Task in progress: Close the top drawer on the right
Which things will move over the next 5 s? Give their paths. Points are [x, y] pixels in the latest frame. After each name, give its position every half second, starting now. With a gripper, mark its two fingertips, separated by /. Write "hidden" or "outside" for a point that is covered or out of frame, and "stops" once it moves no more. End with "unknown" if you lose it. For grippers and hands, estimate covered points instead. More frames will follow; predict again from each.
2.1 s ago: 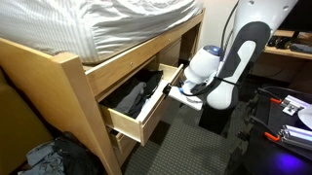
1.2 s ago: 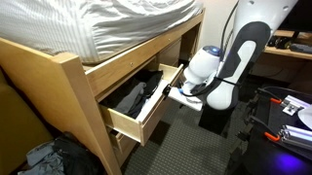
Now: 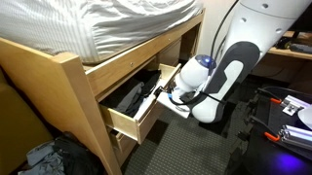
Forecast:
wooden drawer with clothes: [138, 100] [134, 98] [133, 98] [133, 98] [133, 98] [133, 98] [133, 98] [132, 97] stops
gripper: [170, 108]/[156, 100] [162, 105]/[149, 94] [160, 105]/[147, 94] [160, 112]/[146, 102] [163, 120]/[149, 110] [168, 111]/[156, 103] [163, 111]/[152, 102] [150, 117]/[139, 107] [150, 117]/[139, 106] [152, 112]/[141, 101] [147, 101]/[137, 89]

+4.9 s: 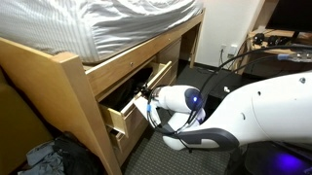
gripper: [147, 102]/[137, 89] [147, 102]/[137, 90] [144, 105]/[132, 93] [145, 107]/[131, 96] [145, 108]/[131, 98] [148, 101]/[134, 90] [153, 103]/[138, 93] [151, 110]/[135, 100] [151, 114]/[135, 104] [153, 125]/[138, 116] [148, 127]/[134, 116]

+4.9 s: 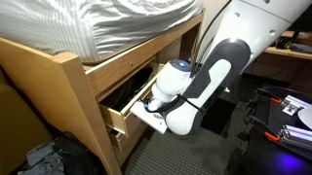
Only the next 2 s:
wooden drawer with clothes: [131, 97] [131, 97] [130, 96] [126, 94] [123, 93]
gripper: [151, 125]/[136, 115] [140, 125]/[127, 113] [139, 124]/[127, 113] [132, 121]/[120, 110] [135, 122]/[124, 112]

